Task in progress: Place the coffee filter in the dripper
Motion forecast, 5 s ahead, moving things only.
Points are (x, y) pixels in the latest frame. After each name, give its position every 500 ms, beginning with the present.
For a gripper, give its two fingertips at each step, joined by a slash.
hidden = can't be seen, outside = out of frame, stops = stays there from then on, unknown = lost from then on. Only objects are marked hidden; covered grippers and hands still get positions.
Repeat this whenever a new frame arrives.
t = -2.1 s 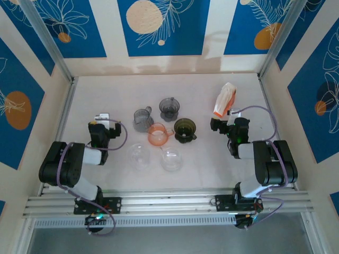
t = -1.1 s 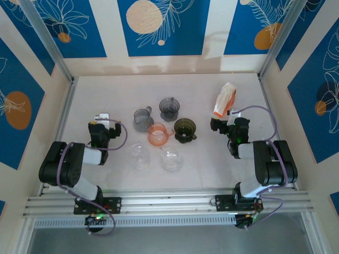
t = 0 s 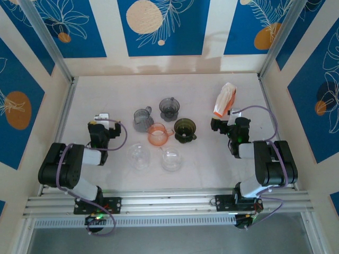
clear plastic dripper: (139, 156) (139, 156) (139, 156) (139, 156) (139, 156) (139, 156) (139, 156) (147, 153) (157, 150) (166, 147) (169, 148)
robot's left gripper: (96, 122)/(115, 121) (89, 117)/(108, 113) (92, 115)/(103, 103) (118, 112)/(121, 102) (127, 124)/(134, 118) (121, 150)/(129, 147) (126, 157)/(131, 155) (131, 156)/(132, 156) (131, 150)/(132, 150) (153, 141)/(154, 141) (162, 144)/(162, 144)
robot's right gripper: (215, 118)/(232, 118) (217, 113)/(235, 115) (227, 111)/(243, 122) (208, 117)/(224, 125) (193, 128)/(210, 131) (189, 130)/(207, 132) (190, 131)/(208, 133) (191, 131)/(208, 134) (193, 132)/(211, 135) (201, 128)/(219, 133) (203, 129)/(221, 134)

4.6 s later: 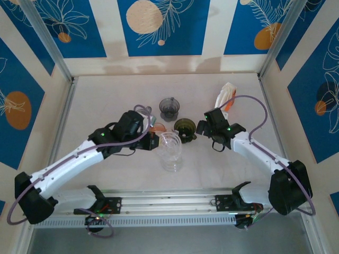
robot's left gripper: (159, 142)/(159, 142) (162, 145)/(163, 145) (162, 146)/(162, 146) (161, 145)/(164, 146) (161, 144)/(166, 145) (146, 130)/(164, 134) (133, 135)/(150, 139) (132, 138)/(149, 142) (132, 139)/(149, 143) (134, 140)/(151, 144) (134, 141)/(151, 144)
robot's right gripper: (202, 128)/(220, 133) (203, 129)/(221, 134) (203, 129)/(221, 134) (203, 129)/(221, 134) (203, 129)/(221, 135) (205, 128)/(221, 133) (219, 106)/(228, 111) (222, 104)/(228, 107) (229, 106)/(233, 108) (226, 105)/(233, 108) (223, 103)/(229, 105)

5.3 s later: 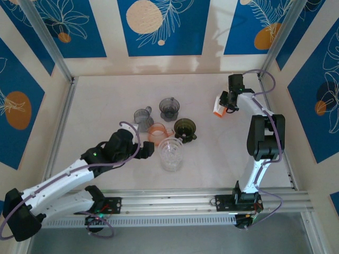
orange and white filter pack: (223, 101) (214, 101) (206, 102) (203, 103) stops
robot's right gripper: (224, 102)/(228, 104) (226, 105)/(226, 105) (214, 105)/(215, 105) (211, 106)/(212, 106) (210, 110)/(214, 110) (212, 108)/(219, 109) (205, 100)/(209, 101) (206, 96)/(210, 96) (206, 98)/(210, 98) (207, 99)/(209, 99) (209, 97)/(210, 97)

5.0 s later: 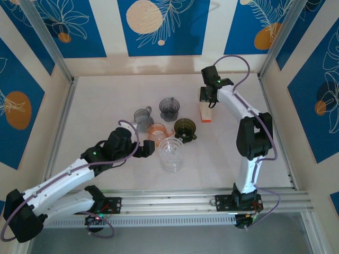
white paper coffee filter: hidden (206, 97) (210, 99) (205, 120) (191, 133) (177, 147) (174, 148) stops
robot's left gripper: (135, 141)/(152, 143) (135, 141)/(152, 143) (135, 141)/(152, 143) (136, 142)/(153, 144) (136, 142)/(153, 144) (136, 142)/(152, 145) (138, 143)/(154, 147) (141, 144)/(155, 147) (143, 144)/(158, 147) (147, 144)/(161, 146) (149, 143)/(162, 145)
robot's right gripper: (209, 97)/(210, 97) (213, 96)/(213, 96) (217, 98)/(218, 98) (201, 124)/(202, 124) (186, 142)/(186, 141) (173, 139)/(173, 139) (166, 139)/(167, 139) (161, 141)/(166, 139) (174, 139)/(185, 136) (182, 146)/(191, 144) (182, 148)/(191, 146)

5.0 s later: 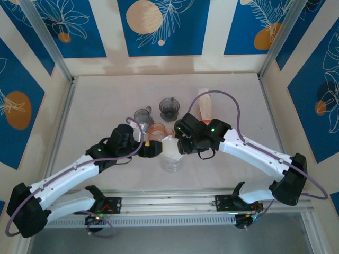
robot's right gripper: (183, 148)/(192, 146) (181, 147)/(190, 146) (174, 150)/(186, 147) (173, 152)/(185, 149) (173, 155)/(185, 152) (173, 154)/(185, 151) (173, 154)/(185, 151) (173, 154)/(185, 151) (173, 154)/(185, 151) (172, 153)/(184, 150) (181, 148)/(193, 146)

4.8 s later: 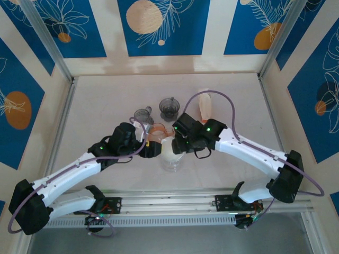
orange translucent pitcher: (158, 134) (158, 134) (158, 134) (158, 134) (158, 134) (158, 135) (157, 135) (156, 136) (150, 141) (141, 148) (135, 152)
robot's left gripper: (152, 144)/(162, 147) (152, 144)/(162, 147) (151, 144)/(163, 147) (147, 138)/(156, 139) (139, 134)/(147, 132) (143, 131)/(152, 129) (145, 132)/(153, 131) (146, 133)/(149, 132) (140, 139)/(142, 139) (129, 148)/(132, 148) (121, 152)/(124, 152)
robot's right gripper: (177, 148)/(189, 145) (183, 149)/(195, 147) (183, 144)/(196, 142) (199, 142)/(211, 143) (203, 150)/(215, 152) (204, 151)/(215, 153) (204, 151)/(215, 154) (204, 154)/(215, 156) (196, 165)/(206, 168) (186, 167)/(192, 169) (180, 166)/(185, 168)

